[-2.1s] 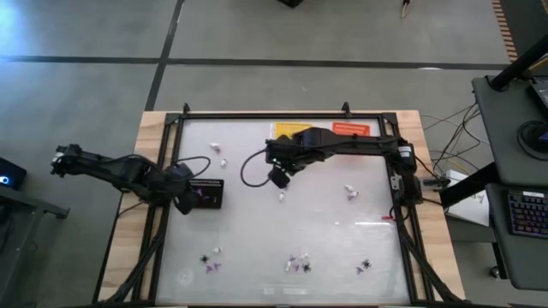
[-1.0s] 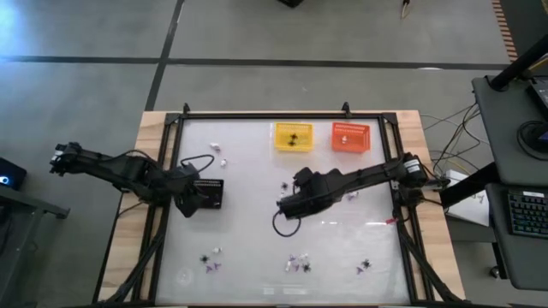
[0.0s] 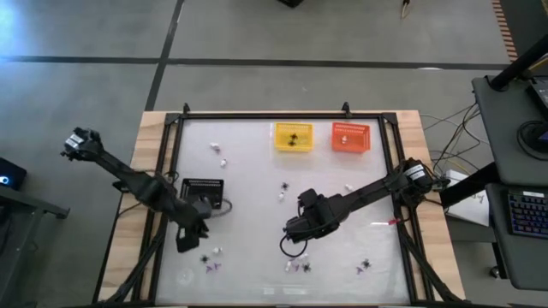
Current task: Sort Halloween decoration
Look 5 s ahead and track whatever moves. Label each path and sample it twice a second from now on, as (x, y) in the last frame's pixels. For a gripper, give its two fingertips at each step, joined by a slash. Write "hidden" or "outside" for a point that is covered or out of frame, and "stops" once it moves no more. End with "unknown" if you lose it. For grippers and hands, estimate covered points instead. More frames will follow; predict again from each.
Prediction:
small white skull: (217, 251) (217, 251) (217, 251) hidden hidden hidden (247, 215) (252, 192) (257, 169) (263, 145) (261, 135)
robot's left gripper: (208, 234)/(208, 238) (216, 243)/(216, 248) (217, 252)/(216, 257) (216, 252)/(216, 256) (215, 247)/(215, 251) (219, 244)/(219, 244) (247, 215)/(247, 215) (260, 176)/(260, 176) (260, 154)/(260, 154) (263, 148)/(263, 148) (261, 138)/(261, 138)
robot's right gripper: (313, 214)/(314, 213) (313, 214)/(314, 214) (315, 217)/(316, 217) (315, 218)/(316, 217) (315, 218)/(316, 218) (313, 214)/(314, 213) (314, 197)/(315, 197) (323, 171)/(324, 171) (292, 146)/(292, 145) (272, 136)/(273, 135) (268, 142)/(268, 141)

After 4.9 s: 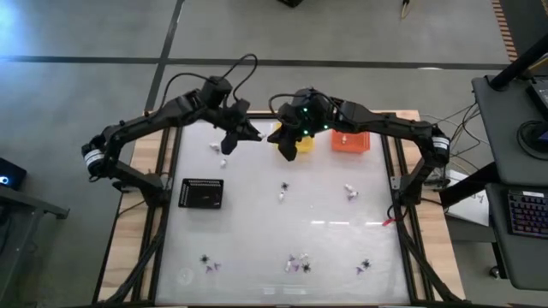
robot's right gripper: (268, 141)/(269, 140) (266, 147)/(266, 146) (267, 141)/(267, 140) (268, 145)/(269, 144) (268, 145)/(269, 144) (268, 145)/(268, 144) (269, 141)/(269, 140) (271, 140)/(273, 135) (269, 134)/(270, 128) (265, 128)/(267, 123) (262, 128)/(265, 124)

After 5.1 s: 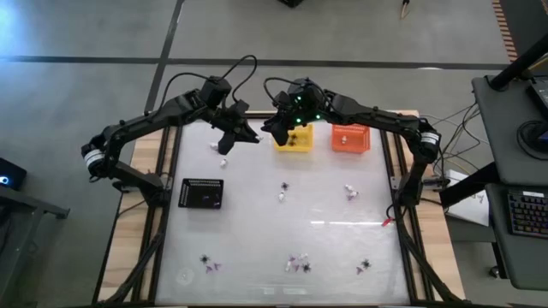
robot's right gripper: (262, 128)/(264, 124) (261, 137)/(261, 133) (259, 138)/(260, 134) (260, 134)/(261, 130) (260, 134)/(261, 130) (261, 137)/(263, 133) (261, 136)/(262, 132) (261, 133)/(261, 132) (262, 133)/(262, 133) (265, 134)/(266, 134) (272, 136)/(272, 135)

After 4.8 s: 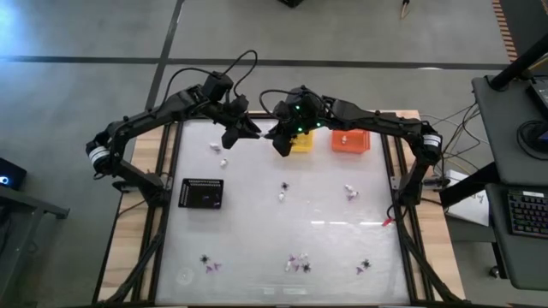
small white skull: (262, 134) hidden hidden hidden hidden hidden hidden (344, 138) stops
robot's left gripper: (260, 133)/(259, 137) (251, 133)/(251, 138) (240, 138)/(240, 143) (239, 140)/(239, 145) (239, 140)/(239, 145) (230, 151)/(230, 155) (227, 162)/(227, 166) (225, 156)/(225, 161) stops
robot's right gripper: (267, 135)/(267, 135) (298, 134)/(298, 133) (329, 134)/(329, 134) (348, 143)/(348, 143) (349, 139)/(353, 134) (342, 145)/(348, 141) (330, 166)/(336, 163) (323, 209)/(330, 205) (312, 246)/(321, 242) (299, 266)/(307, 259) (302, 273)/(310, 267)

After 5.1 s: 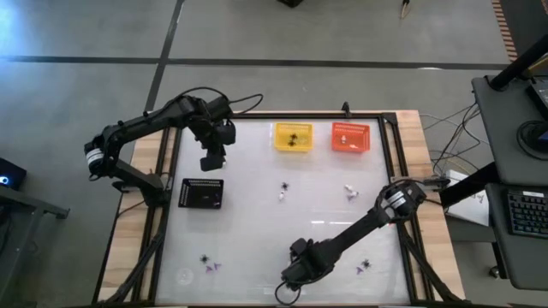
robot's right gripper: (305, 272)/(313, 265) (306, 269)/(311, 264) (311, 265)/(311, 265) (316, 249)/(316, 249) (307, 219)/(307, 219) (303, 233)/(305, 231) (301, 242)/(308, 237) (301, 243)/(308, 239) (305, 244)/(310, 241) (308, 243)/(308, 243) (304, 238)/(304, 238)

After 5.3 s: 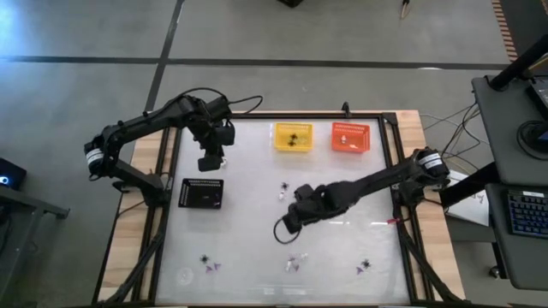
robot's left gripper: (223, 157)/(222, 162) (223, 157)/(222, 162) (223, 157)/(223, 162) (222, 157)/(223, 162) (220, 154)/(221, 158) (219, 161)/(221, 166) (216, 144)/(219, 148) (216, 146)/(218, 150) (215, 148)/(217, 152) (222, 146)/(224, 150) (234, 135)/(236, 139)
robot's right gripper: (301, 216)/(301, 216) (299, 176)/(299, 176) (302, 136)/(302, 136) (301, 127)/(301, 127) (300, 128)/(301, 127) (303, 134)/(308, 131) (300, 141)/(304, 138) (298, 147)/(302, 143) stops

